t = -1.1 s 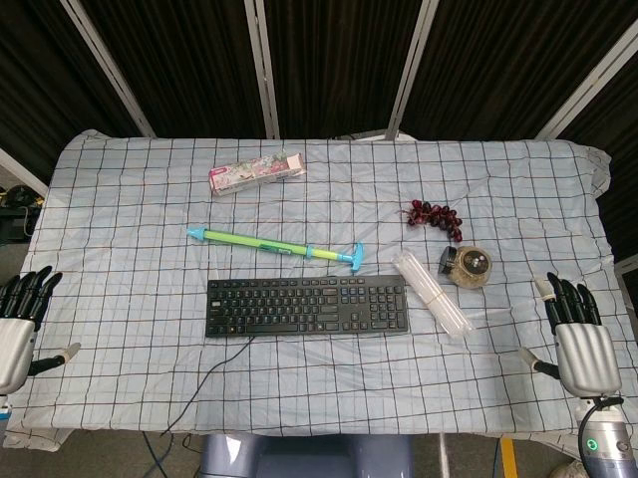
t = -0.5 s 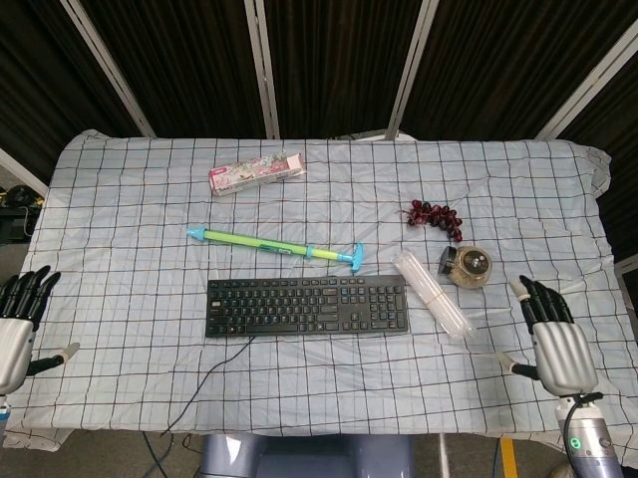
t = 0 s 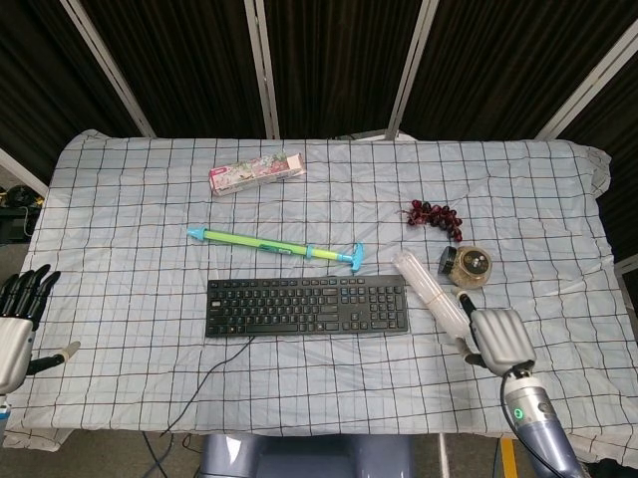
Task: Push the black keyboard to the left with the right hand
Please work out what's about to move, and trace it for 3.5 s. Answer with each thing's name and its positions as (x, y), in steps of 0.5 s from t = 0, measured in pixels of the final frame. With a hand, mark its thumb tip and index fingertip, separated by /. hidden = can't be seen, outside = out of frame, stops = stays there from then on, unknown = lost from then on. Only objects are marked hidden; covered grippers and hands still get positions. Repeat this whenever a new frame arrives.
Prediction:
right robot hand: (458, 340)/(454, 290) (408, 348)/(401, 307) (403, 341)/(398, 304) (403, 340)/(398, 304) (401, 342)/(397, 307) (398, 343)/(394, 307) (393, 337)/(388, 300) (398, 315)/(391, 265)

